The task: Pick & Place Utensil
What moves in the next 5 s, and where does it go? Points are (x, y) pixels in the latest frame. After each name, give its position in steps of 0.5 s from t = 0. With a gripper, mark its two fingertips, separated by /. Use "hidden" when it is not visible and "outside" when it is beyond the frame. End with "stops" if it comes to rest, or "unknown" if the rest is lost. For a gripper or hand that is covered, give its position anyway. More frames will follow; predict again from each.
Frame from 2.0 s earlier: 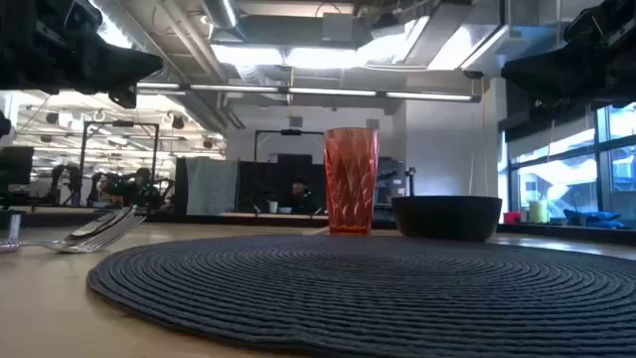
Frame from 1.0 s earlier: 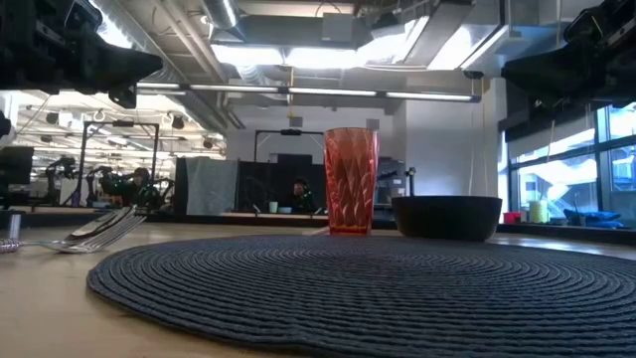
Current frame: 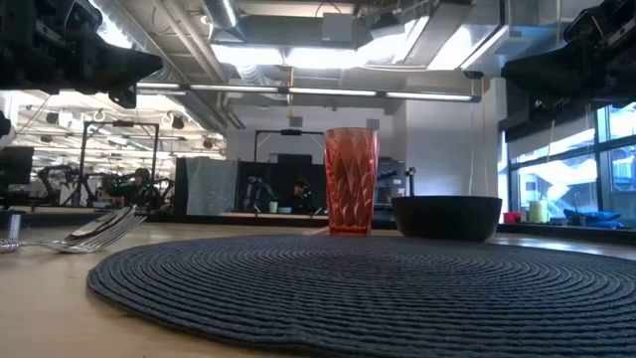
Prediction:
robot's left gripper: (161, 62)/(161, 62) (161, 62)/(161, 62) (161, 62)/(161, 62) (161, 62)/(161, 62) (161, 62)/(161, 62) (161, 62)/(161, 62) (161, 62)/(161, 62) (161, 62)/(161, 62) (161, 62)/(161, 62) (172, 50)/(172, 50) (176, 72)/(176, 72)

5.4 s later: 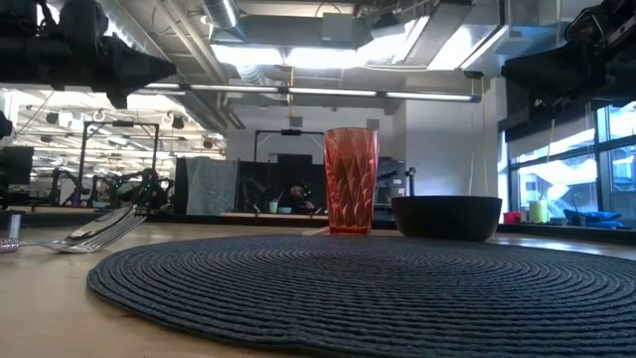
robot's right gripper: (509, 67)/(506, 71) (509, 67)/(506, 71) (509, 67)/(506, 71) (509, 67)/(506, 71) (509, 67)/(506, 71) (509, 67)/(506, 71) (509, 67)/(506, 71) (513, 36)/(509, 41) (477, 47)/(476, 49) (497, 124)/(495, 125) (469, 161)/(468, 161)

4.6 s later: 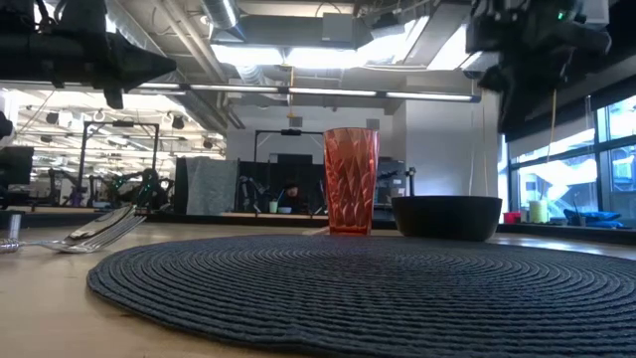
black bowl: (447, 218) (447, 218) (447, 218) (447, 218) (446, 206) (444, 177) (442, 147) (431, 143) (415, 154) (390, 187) (380, 208)
robot's right gripper: (496, 139)/(495, 140) (468, 163)/(467, 164) (456, 186)/(450, 186) (454, 211)/(446, 209) (461, 240)/(456, 238) (461, 215)/(461, 215) (452, 150)/(452, 150) (449, 112)/(448, 112) (386, 158)/(385, 159) (390, 240)/(389, 239) (417, 249)/(415, 248)

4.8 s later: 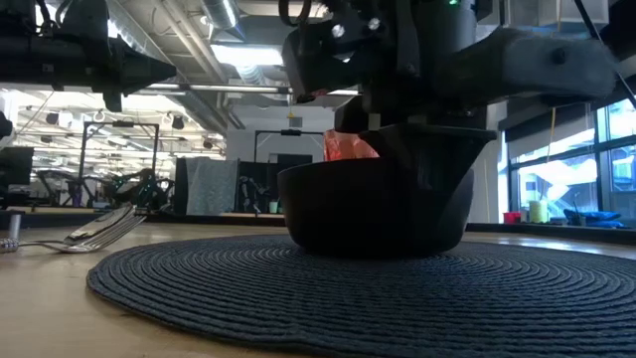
black bowl: (376, 207) (386, 210) (394, 212) stops
robot's right gripper: (404, 246)/(403, 245) (425, 250)/(422, 249) (454, 257)/(422, 246) (358, 47)/(335, 49) outside outside (474, 24)/(474, 25) (460, 83)/(460, 83) (480, 72)/(480, 72) (498, 72)/(498, 73) (499, 83)/(498, 84)

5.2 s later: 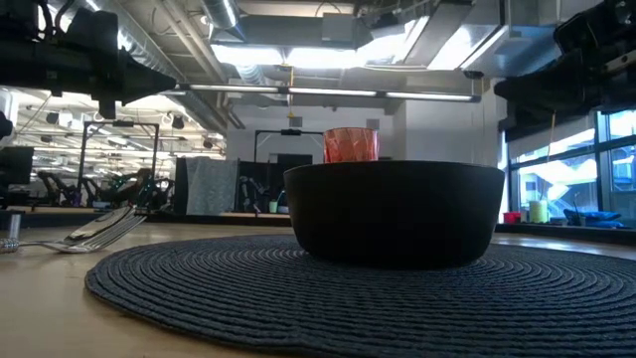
robot's right gripper: (499, 84)/(498, 84) (494, 88)/(494, 88) (494, 89)/(494, 89) (494, 89)/(494, 89) (478, 77)/(477, 77) (396, 46)/(395, 49) (365, 55)/(361, 59) (358, 78)/(355, 83) (354, 118)/(353, 120) (353, 149)/(354, 149) (354, 151)/(354, 151)

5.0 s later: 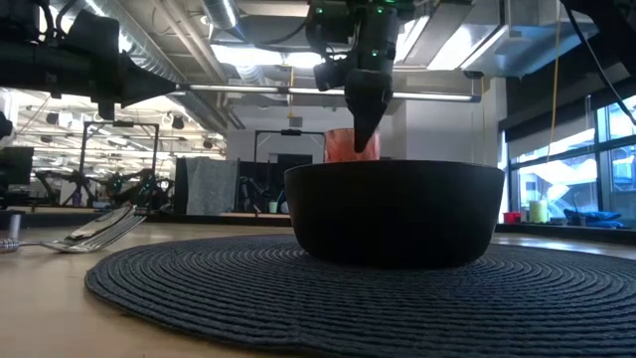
red translucent cup: (352, 180) (367, 128) (382, 76) (444, 25) (576, 73) (600, 105) (586, 141) (573, 152) (578, 152) stops
robot's right gripper: (354, 151)/(354, 151) (374, 130)/(374, 130) (389, 30)/(389, 31) outside (606, 9)/(605, 10) outside/(634, 44) (619, 90)/(617, 91) (609, 89)/(606, 90) (628, 82)/(592, 94) outside/(559, 9) outside

